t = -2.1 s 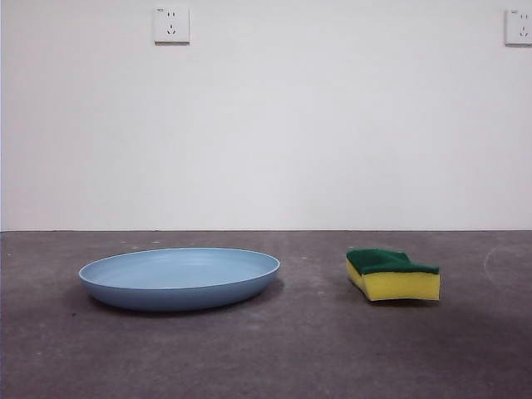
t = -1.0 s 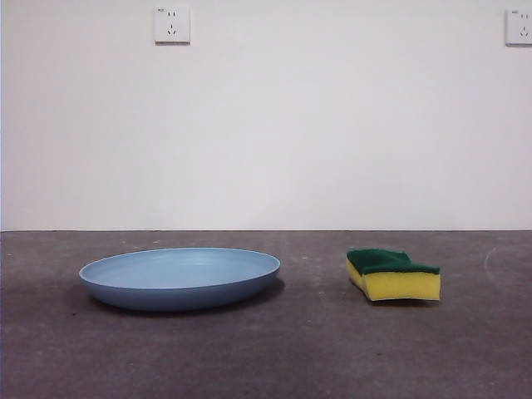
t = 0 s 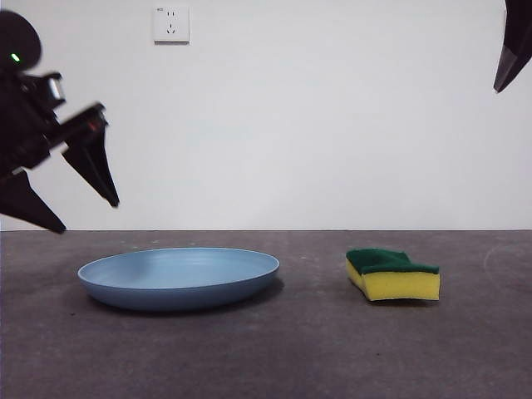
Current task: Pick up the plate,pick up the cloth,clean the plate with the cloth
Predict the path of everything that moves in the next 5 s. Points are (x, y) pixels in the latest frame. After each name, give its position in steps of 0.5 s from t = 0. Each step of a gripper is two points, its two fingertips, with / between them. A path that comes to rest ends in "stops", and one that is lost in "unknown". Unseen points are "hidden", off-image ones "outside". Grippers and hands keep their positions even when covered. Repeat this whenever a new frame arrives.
blue plate: (180, 278) (180, 278) (181, 279) (175, 209) (157, 101) (152, 123) (167, 217) (267, 212) (267, 214) (275, 206) (284, 187)
yellow and green sponge: (392, 275) (392, 275) (392, 275) (392, 275) (391, 276) (383, 266) (346, 206) (262, 192) (324, 224) (284, 189) (276, 183)
left gripper: (63, 230)/(116, 204) (92, 267)/(130, 255) (99, 279)/(111, 278) (98, 192)/(109, 194) (78, 85)/(88, 86) (75, 103)/(84, 105) (93, 182)/(102, 183) (181, 176)/(190, 178) (181, 175)/(190, 177) (185, 171)/(194, 172) (190, 161)/(199, 162)
right gripper: (496, 91)/(530, 118) (496, 91)/(530, 118) (495, 90)/(530, 117) (401, 136)/(472, 159) (367, 228)/(419, 234) (379, 257)/(396, 257) (349, 197)/(361, 197) (263, 185)/(274, 185) (322, 220)/(333, 217) (284, 186)/(293, 184) (274, 180)/(285, 179)

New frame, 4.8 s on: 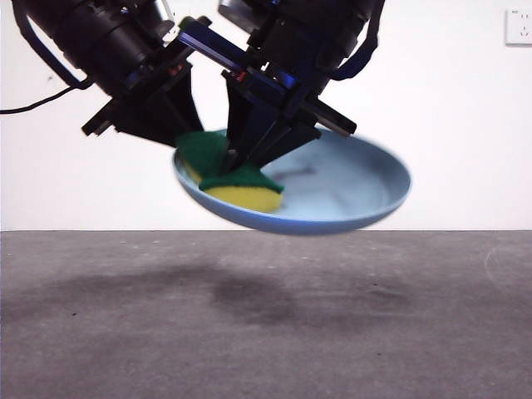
blue plate: (292, 180) (270, 199) (250, 207) (215, 254) (194, 281) stops
yellow and green sponge: (229, 173) (353, 199) (247, 153) (336, 113) (376, 131) (359, 259) (364, 272) (377, 279) stops
left gripper: (197, 155)/(206, 156) (178, 171)/(186, 172) (166, 179)/(175, 181) (129, 237)/(153, 240) (104, 200)/(148, 197) (67, 43)/(131, 22) (43, 36)/(107, 13) (48, 33)/(101, 15) outside outside outside
right gripper: (227, 170)/(239, 170) (351, 196)/(361, 193) (250, 149)/(260, 150) (338, 108)/(348, 107) (375, 125)/(385, 123) (357, 251)/(370, 250) (345, 272)/(430, 277) (370, 186)/(426, 194) outside outside outside

